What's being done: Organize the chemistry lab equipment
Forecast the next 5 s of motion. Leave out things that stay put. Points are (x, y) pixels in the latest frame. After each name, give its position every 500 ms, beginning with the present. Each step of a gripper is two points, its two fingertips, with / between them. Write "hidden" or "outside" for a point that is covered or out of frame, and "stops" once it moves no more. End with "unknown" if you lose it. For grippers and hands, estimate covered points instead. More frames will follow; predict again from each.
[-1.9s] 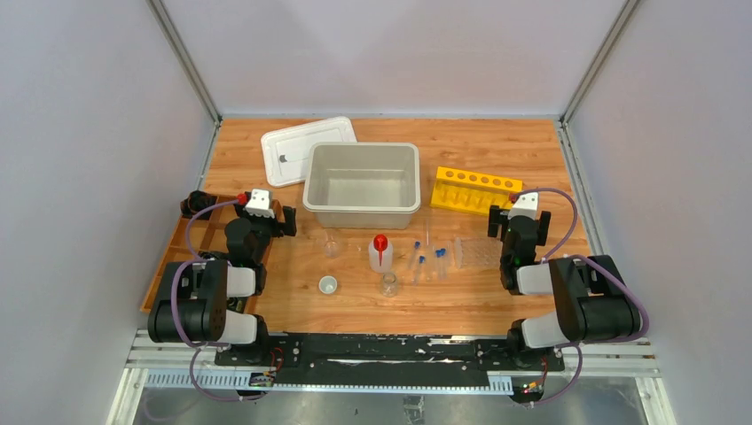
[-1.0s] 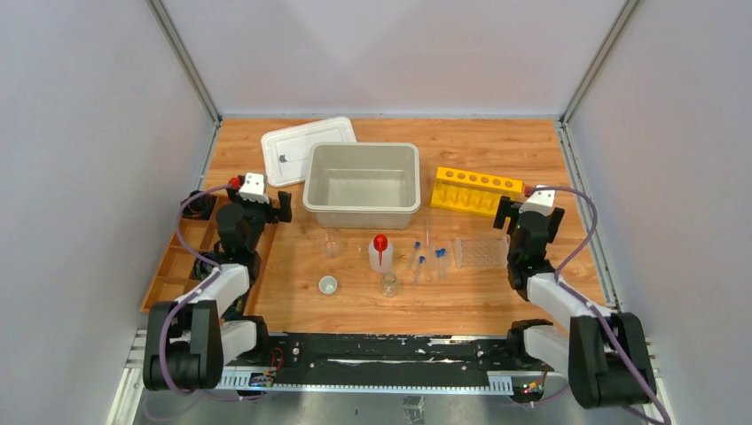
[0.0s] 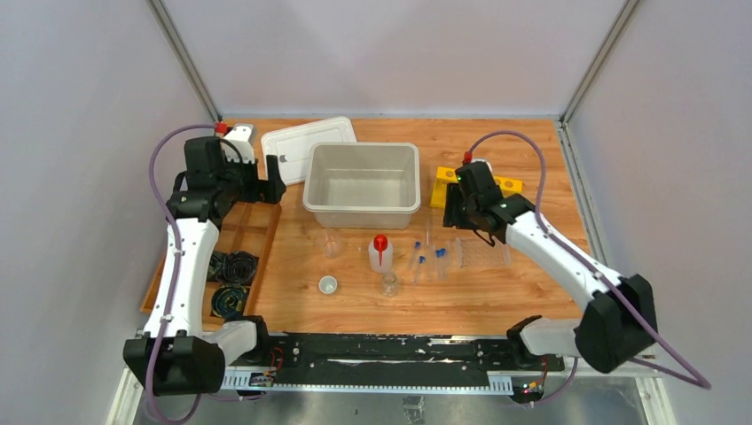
clear glass test tube: (428, 228) (428, 228) (428, 228) (428, 228) (428, 226) (423, 212) (393, 191) (356, 180) (346, 178) (336, 181) (336, 185)
robot's left gripper: (251, 183)/(285, 186) (250, 188)/(284, 192) (252, 183)/(286, 189) (254, 173)/(288, 180) (257, 164)/(290, 174) (286, 169)/(315, 183) (332, 185)/(353, 203) (338, 190)/(355, 206) (348, 197)/(352, 201) (343, 200)/(346, 205) (340, 205)/(343, 210)
robot's right gripper: (445, 219)/(462, 220) (427, 229)/(438, 229) (421, 224)/(428, 225) (424, 233)/(434, 233) (425, 234)/(431, 235) (430, 201)/(435, 202) (386, 169)/(392, 170) (351, 155)/(357, 156) (341, 155)/(346, 155) (336, 155)/(355, 153) (331, 162)/(337, 161)

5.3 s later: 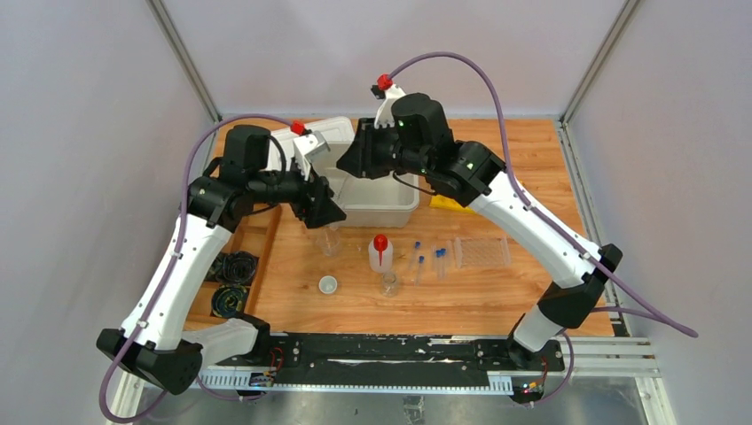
robot's left gripper: (334, 195)/(347, 215) (316, 174)/(342, 195) (307, 177)/(336, 195) stops
robot's right gripper: (339, 163)/(345, 162) (450, 129)/(457, 129) (492, 133)/(499, 133) (489, 137)/(495, 138) (494, 142)/(500, 143) (498, 141)/(504, 142) (495, 142)/(501, 143) (489, 148)/(495, 149) (484, 158)/(491, 160) (476, 164)/(493, 167) (460, 159)/(482, 162)

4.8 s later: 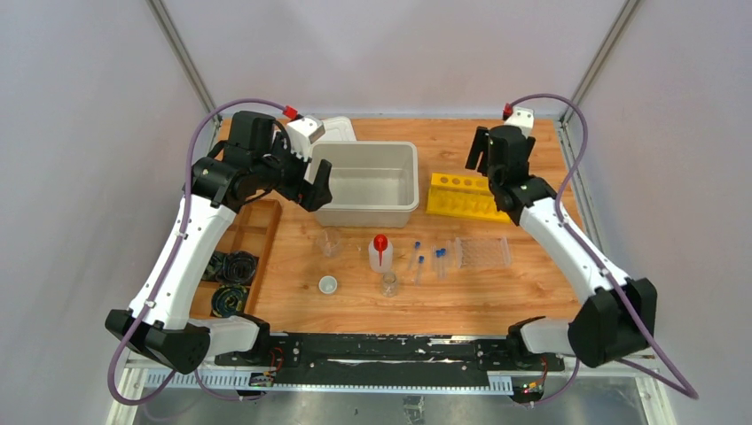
clear glass test tube: (432, 261) (432, 261) (432, 261) (432, 261) (432, 261) (427, 250) (412, 223) (365, 202) (340, 192) (336, 190) (323, 200)
robot's left gripper: (303, 177)/(332, 197) (302, 177)/(331, 197) (299, 179)/(329, 199) (298, 178)/(327, 200) (298, 178)/(327, 200) (300, 179)/(328, 201) (303, 178)/(331, 200) (325, 189)/(343, 209) (335, 193)/(347, 205) (339, 197)/(342, 200) (333, 205)/(335, 209)
robot's right gripper: (476, 152)/(505, 158) (437, 203)/(448, 203) (429, 238)/(438, 238) (427, 244)/(435, 244) (428, 249)/(435, 249) (430, 250)/(430, 250) (421, 209)/(421, 209) (357, 178)/(357, 178) (338, 173)/(338, 173) (333, 175)/(338, 174) (323, 188)/(338, 185)

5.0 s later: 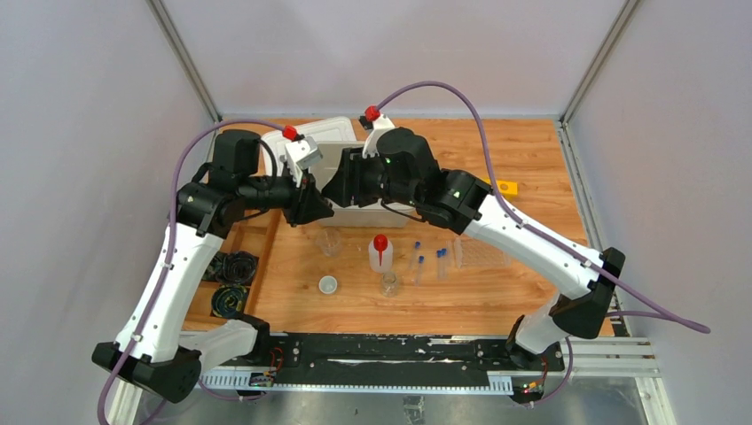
robot's left gripper: (332, 207)/(334, 211) (330, 210)/(333, 214) (313, 192)/(335, 217) (304, 189)/(330, 210) (299, 192)/(327, 213) (299, 191)/(327, 212) stops
robot's right gripper: (323, 191)/(337, 188) (321, 192)/(325, 191) (375, 170)/(378, 170) (455, 176)/(459, 176) (458, 177)/(461, 177) (457, 175)/(460, 175) (455, 180)/(459, 180) (456, 185)/(459, 185) (456, 190)/(459, 190) (450, 196)/(467, 197) (447, 226)/(456, 227)

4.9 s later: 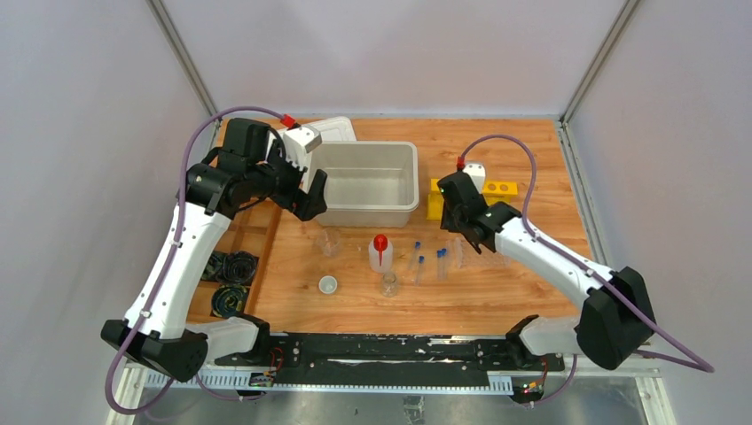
robot's left gripper: (299, 186)/(327, 207) (299, 186)/(327, 207) (299, 186)/(327, 207) (299, 186)/(327, 207) (301, 185)/(328, 207) (310, 186)/(333, 211) (324, 187)/(341, 207) (338, 193)/(342, 198) (334, 196)/(336, 200) (331, 201)/(333, 205) (329, 201)/(331, 205)
robot's right gripper: (447, 218)/(458, 219) (447, 245)/(452, 245) (449, 247)/(453, 247) (442, 243)/(448, 244) (438, 231)/(441, 231) (384, 188)/(387, 188) (338, 177)/(341, 177) (331, 174)/(333, 173) (317, 169)/(335, 166) (321, 177)/(330, 176) (320, 183)/(323, 182)

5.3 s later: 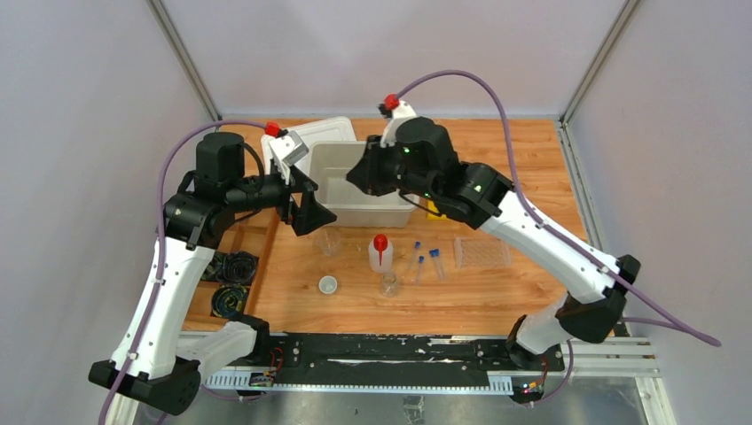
robot's left gripper: (318, 187)/(337, 215) (307, 185)/(333, 206) (303, 189)/(330, 208) stops
robot's right gripper: (350, 175)/(354, 174) (490, 192)/(493, 192) (501, 190)/(505, 191) (502, 191)/(506, 192) (501, 188)/(504, 189) (498, 191)/(501, 192) (495, 200)/(498, 202) (496, 198)/(499, 200) (503, 188)/(506, 189) (501, 186)/(504, 187) (499, 192)/(502, 194)

